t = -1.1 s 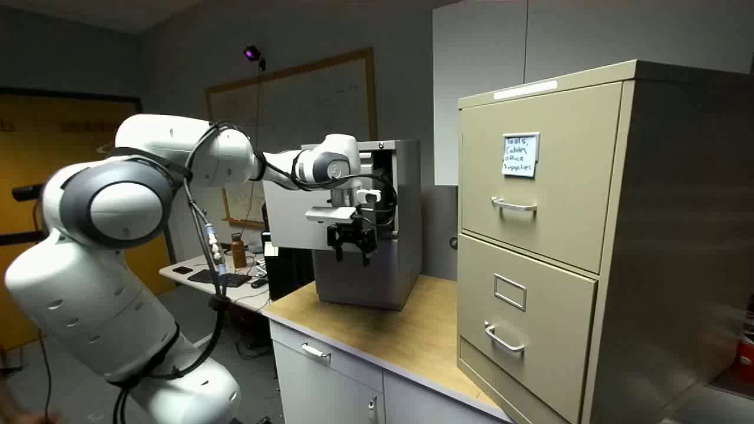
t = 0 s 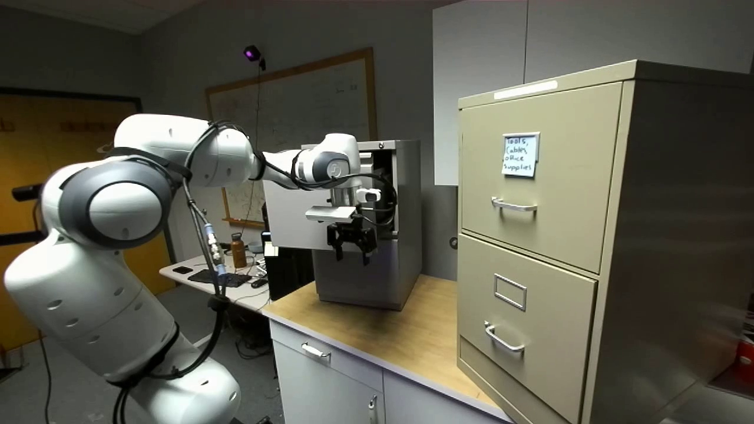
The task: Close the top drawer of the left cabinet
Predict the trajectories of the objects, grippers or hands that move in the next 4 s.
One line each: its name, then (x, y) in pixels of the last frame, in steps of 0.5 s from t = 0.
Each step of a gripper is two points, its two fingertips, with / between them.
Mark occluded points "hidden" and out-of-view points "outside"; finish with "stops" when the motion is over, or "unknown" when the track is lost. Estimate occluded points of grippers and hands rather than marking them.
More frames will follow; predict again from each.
gray cabinet drawer: (329, 204) (329, 204) (329, 204) (329, 204) (329, 204) (329, 204) (334, 201) (340, 198) (344, 196)
gripper: (366, 263)/(341, 259) (366, 264)/(341, 260) (367, 262)/(343, 258) (367, 251)/(345, 248) (361, 231)/(353, 231) (354, 208)/(354, 208) (348, 196)/(348, 195) (346, 188)/(346, 188) (348, 181)/(348, 181)

